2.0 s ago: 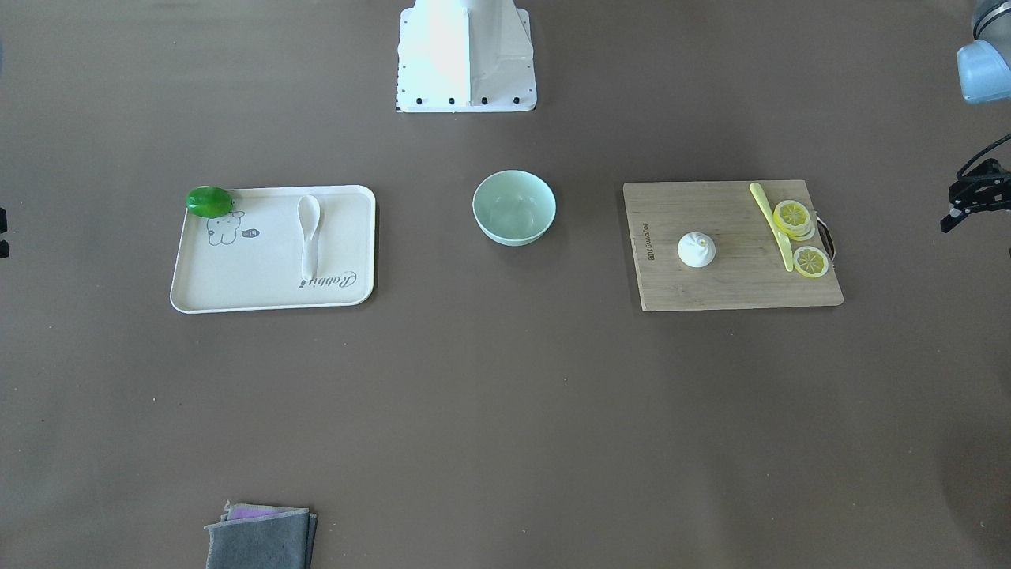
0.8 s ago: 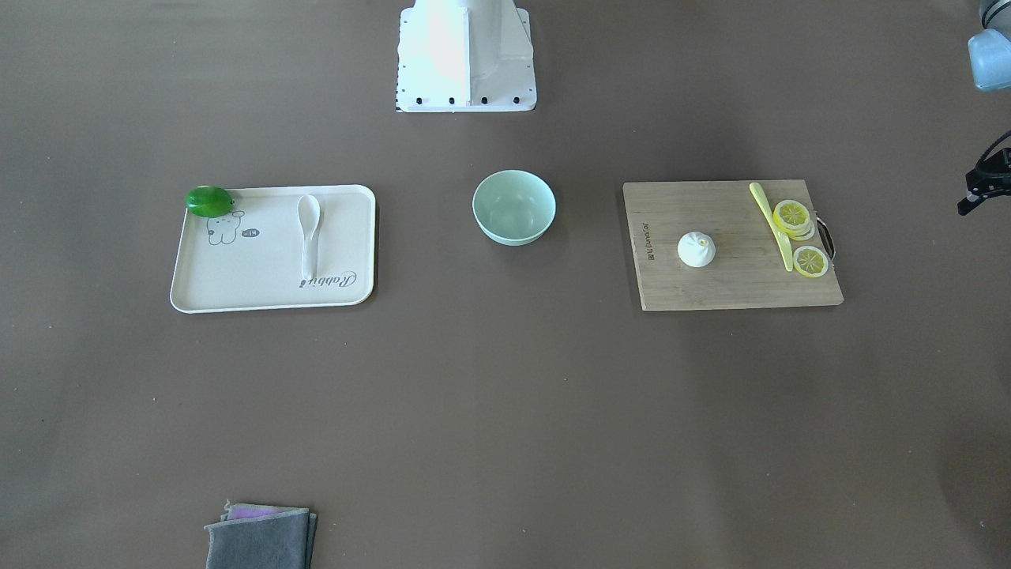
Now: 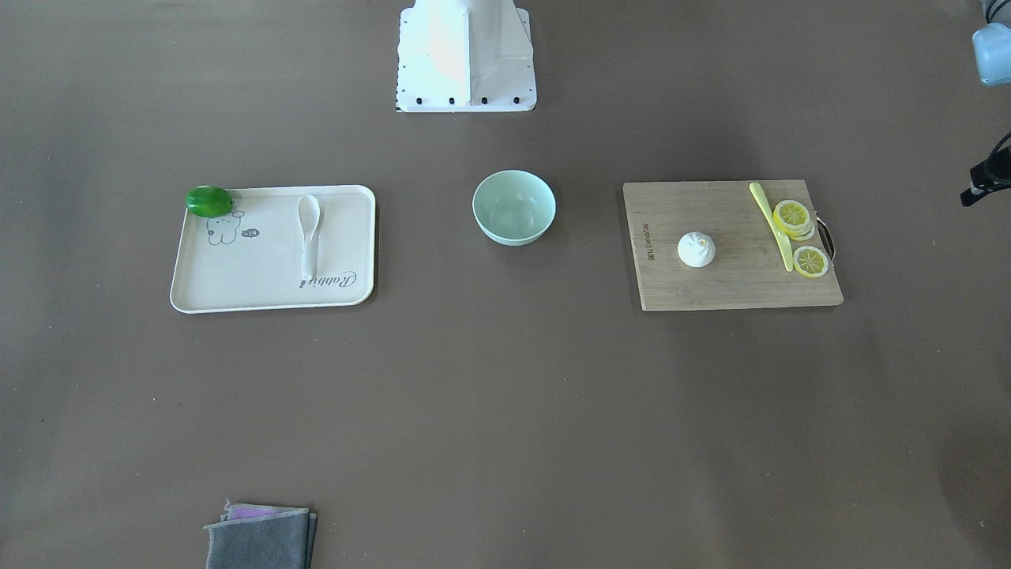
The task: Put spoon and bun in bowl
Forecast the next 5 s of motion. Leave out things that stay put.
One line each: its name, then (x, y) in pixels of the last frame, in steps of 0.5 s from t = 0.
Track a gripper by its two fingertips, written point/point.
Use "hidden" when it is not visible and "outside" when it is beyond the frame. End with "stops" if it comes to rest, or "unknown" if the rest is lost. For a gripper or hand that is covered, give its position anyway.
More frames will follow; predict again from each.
white spoon: (310, 236) (310, 236) (310, 236) (310, 236) (310, 236) (308, 236) (306, 236) (304, 236) (307, 238) (373, 224) (428, 209)
robot's left gripper: outside/(966, 201) outside/(964, 199) (1003, 203)/(949, 202) (991, 207)/(937, 204) (991, 208)/(937, 205) (991, 207)/(936, 204) stops
robot's right gripper: outside outside (54, 255)/outside (218, 234)/(161, 237) (308, 222)/(254, 225) (325, 226)/(283, 230) (322, 230)/(293, 233) (310, 234)/(306, 234) (317, 240)/(313, 240) (381, 227)/(377, 227) (450, 200)/(447, 199)

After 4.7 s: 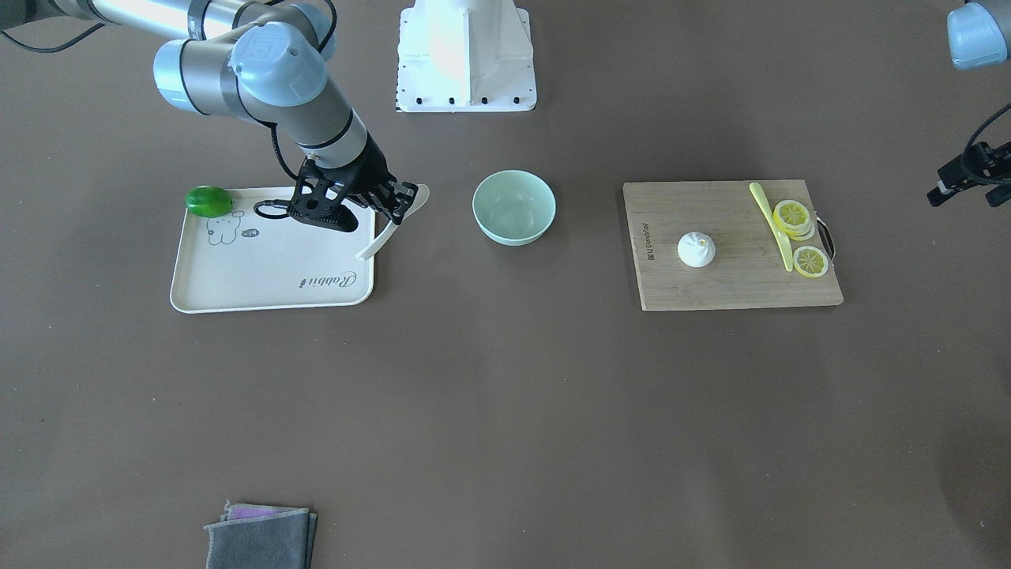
white spoon: (395, 220) (445, 204) (484, 198) (495, 216) (500, 223) stops
white bun: (697, 250) (697, 250) (697, 250) (697, 250) (697, 250) (697, 250) (697, 250) (658, 234) (581, 203) (520, 180) (517, 185)
robot's left gripper: (989, 202)/(935, 201) (987, 198)/(934, 198) (946, 208)/(893, 208) (826, 212)/(775, 216) (746, 229)/(696, 232) (727, 234)/(682, 237) (715, 237)/(686, 239) (688, 239)/(684, 240) (591, 196)/(587, 196) (518, 166)/(513, 167) (554, 178)/(515, 184)
robot's right gripper: (402, 219)/(399, 218) (474, 192)/(471, 192) (496, 208)/(493, 207) (502, 212)/(478, 206) (460, 216)/(408, 203) (431, 224)/(379, 212) (422, 226)/(370, 213) (413, 230)/(361, 216) (379, 227)/(326, 216) (368, 232)/(315, 220) (341, 243)/(286, 233)

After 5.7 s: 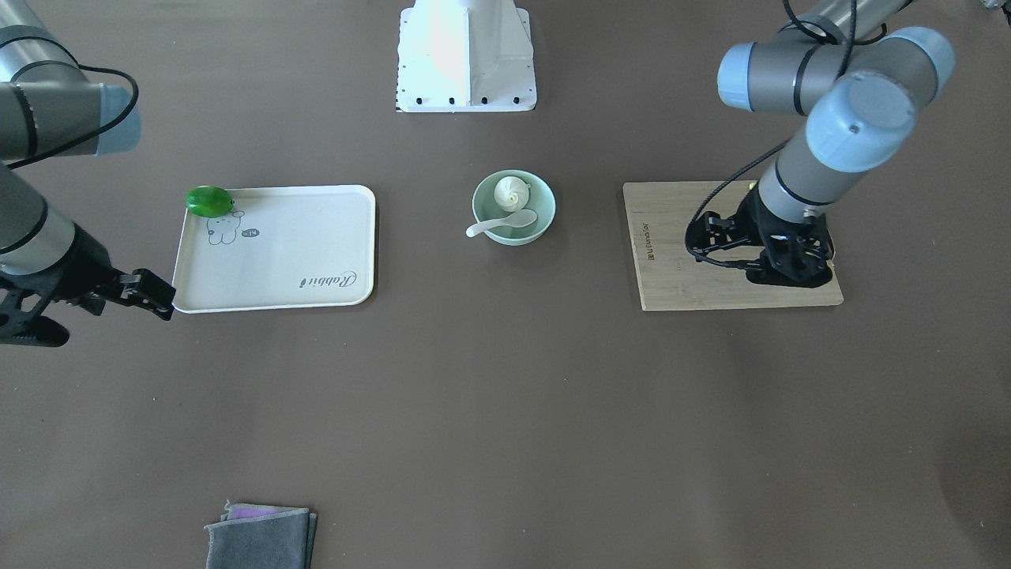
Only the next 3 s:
robot's left gripper: (756, 260)/(697, 256) (988, 290)/(921, 282) outside outside outside outside outside
robot's right gripper: (166, 315)/(100, 311) outside outside outside outside stops

